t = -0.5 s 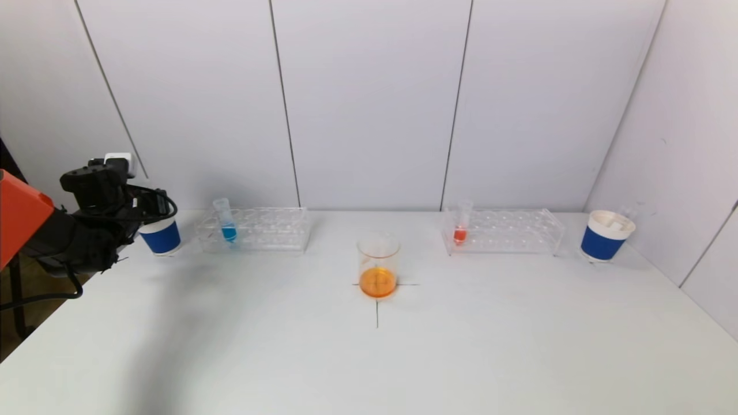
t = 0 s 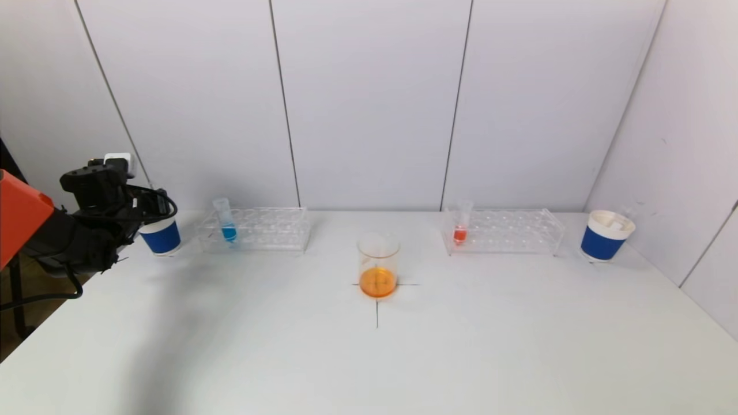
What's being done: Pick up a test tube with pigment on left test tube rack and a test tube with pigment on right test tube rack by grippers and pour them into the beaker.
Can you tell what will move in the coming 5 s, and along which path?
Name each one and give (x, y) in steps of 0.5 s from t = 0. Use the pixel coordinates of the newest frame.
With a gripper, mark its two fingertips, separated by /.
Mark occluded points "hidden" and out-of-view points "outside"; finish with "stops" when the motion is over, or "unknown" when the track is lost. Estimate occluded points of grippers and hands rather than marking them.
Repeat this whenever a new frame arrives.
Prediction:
robot's left gripper: (138, 189)/(157, 187) (123, 188)/(170, 184) (118, 175)/(169, 171) (131, 157)/(185, 157) (103, 157)/(168, 158) (38, 208)/(120, 210) outside/(81, 292) outside/(45, 387) outside outside outside

